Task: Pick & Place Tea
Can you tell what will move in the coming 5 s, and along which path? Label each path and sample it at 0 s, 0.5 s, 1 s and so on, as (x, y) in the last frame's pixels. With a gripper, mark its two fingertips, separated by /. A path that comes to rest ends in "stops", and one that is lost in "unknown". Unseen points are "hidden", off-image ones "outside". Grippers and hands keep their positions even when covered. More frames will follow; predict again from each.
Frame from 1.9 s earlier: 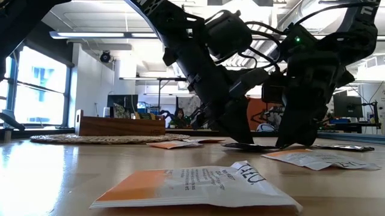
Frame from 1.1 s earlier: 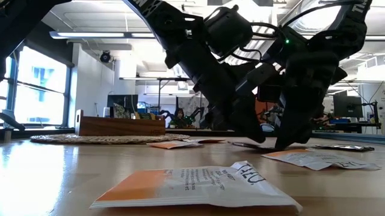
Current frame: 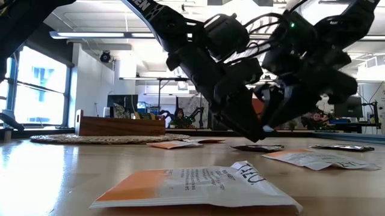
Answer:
dark tea packet: (257, 148) (256, 148) (274, 145) (221, 128) (168, 110) (140, 108) (122, 110) (123, 114) (123, 118) stops
robot's left gripper: (257, 142)/(263, 139) (249, 149)/(255, 151) (249, 177)/(252, 179) (250, 157)/(250, 157) (168, 98)/(168, 98) (124, 58)/(124, 58) (116, 99)/(116, 99) (121, 100)/(121, 100) (122, 103)/(125, 106) (121, 103)/(128, 109) (134, 73)/(140, 75)
robot's right gripper: (271, 125)/(262, 124) (283, 106)/(272, 109) (281, 105)/(271, 108) (281, 105)/(271, 108) (285, 115)/(276, 118) (285, 117)/(277, 119) (277, 112)/(269, 114) (277, 111)/(269, 113) (277, 111)/(269, 113) (276, 111)/(268, 113) (265, 108)/(260, 109)

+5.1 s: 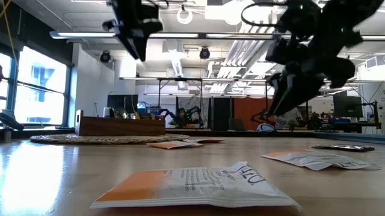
dark tea packet: (342, 148) (342, 148) (342, 148) (322, 145) (278, 88) (254, 69) (255, 77) (259, 61) (253, 51) (242, 63) (230, 74)
robot's left gripper: (138, 60)/(144, 62) (130, 58)/(137, 60) (132, 56)/(139, 58) (132, 56)/(139, 58) (151, 56)/(156, 57) (160, 70)/(165, 69) (224, 68)/(222, 69) (241, 50)/(238, 54) (250, 35)/(248, 38) (248, 37)/(248, 38) (230, 65)/(230, 65)
robot's right gripper: (276, 113)/(270, 113) (321, 117)/(315, 119) (334, 146)/(330, 146) (323, 151)/(322, 150) (259, 96)/(259, 96) (247, 58)/(246, 58) (252, 82)/(252, 82) (253, 67)/(252, 68) (246, 49)/(246, 49) (240, 49)/(239, 51) (240, 51)/(235, 60)

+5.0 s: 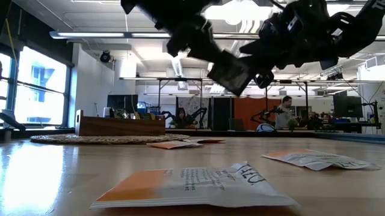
dark tea packet: (230, 74) (174, 98) (137, 105) (125, 107) (125, 113) (127, 118) stops
robot's left gripper: (230, 65)/(230, 65) (175, 102)/(175, 102) (133, 100)/(133, 100) (133, 99)/(133, 99) (130, 107)/(130, 107) (134, 108)/(134, 109) (132, 99)/(134, 102) (165, 92)/(168, 92) (136, 50)/(140, 49) (180, 89)/(185, 84) (171, 133)/(174, 132)
robot's right gripper: (240, 51)/(235, 60) (249, 101)/(248, 106) (251, 104)/(249, 108) (251, 104)/(249, 108) (252, 105)/(250, 109) (250, 103)/(248, 107) (239, 77)/(236, 82) (239, 73)/(236, 77) (240, 78)/(236, 82) (228, 99)/(225, 100) (218, 121)/(216, 122)

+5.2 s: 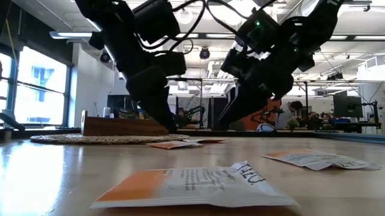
orange and white tea packet: (174, 145) (174, 145) (174, 145) (174, 145) (175, 145) (176, 144) (151, 120) (114, 95) (98, 114) (99, 119) (99, 119)
robot's left gripper: (176, 131)/(176, 131) (190, 125)/(191, 124) (201, 118)/(200, 116) (202, 114)/(201, 111) (190, 143)/(188, 145) (178, 153)/(177, 153) (170, 115)/(170, 115) (108, 81)/(108, 81) (100, 108)/(100, 108) (97, 104)/(101, 108) (137, 96)/(142, 97)
robot's right gripper: (221, 124)/(219, 125) (248, 98)/(243, 100) (254, 84)/(249, 86) (255, 84)/(250, 86) (255, 87)/(251, 89) (255, 87)/(251, 89) (257, 88)/(252, 90) (257, 89)/(253, 91) (254, 87)/(250, 89) stops

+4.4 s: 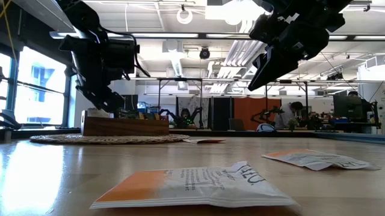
orange and white tea packet: (204, 141) (204, 141) (204, 141) (203, 140) (202, 139) (202, 139) (201, 139) (201, 140) (202, 141) (201, 137) (145, 93)
robot's left gripper: (98, 105)/(101, 108) (121, 98)/(126, 100) (180, 92)/(185, 89) (181, 141)/(187, 138) (185, 141)/(191, 139) (193, 138)/(199, 134) (197, 126)/(203, 124) (194, 130)/(199, 128) (195, 145)/(200, 141) (197, 142)/(198, 141) (146, 91)/(146, 91)
robot's right gripper: (254, 87)/(250, 89) (255, 87)/(250, 89) (248, 91)/(246, 92) (221, 131)/(221, 127) (225, 151)/(224, 150) (233, 159)/(232, 156) (238, 162)/(238, 160) (238, 162)/(237, 158) (237, 161)/(237, 158) (237, 161)/(236, 157) (247, 113)/(245, 112)

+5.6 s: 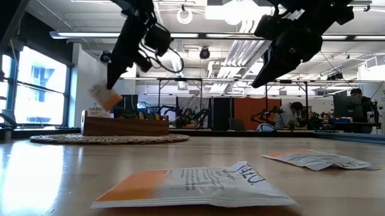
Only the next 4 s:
orange and white tea packet: (99, 118) (91, 118) stops
orange and white tea packet: (105, 95) (94, 107) (91, 111) stops
wooden tea box: (125, 125) (119, 125) stops
robot's left gripper: (110, 88)/(110, 88) (99, 103)/(98, 103) (103, 98)/(101, 101) (117, 82)/(118, 84) (104, 63)/(109, 63) (94, 96)/(99, 97) (91, 95)/(96, 96) (81, 103)/(86, 105) (86, 108)/(87, 108)
robot's right gripper: (256, 86)/(254, 87) (257, 86)/(254, 87) (256, 86)/(254, 87) (261, 90)/(259, 90) (263, 92)/(261, 91) (259, 88)/(257, 88) stops

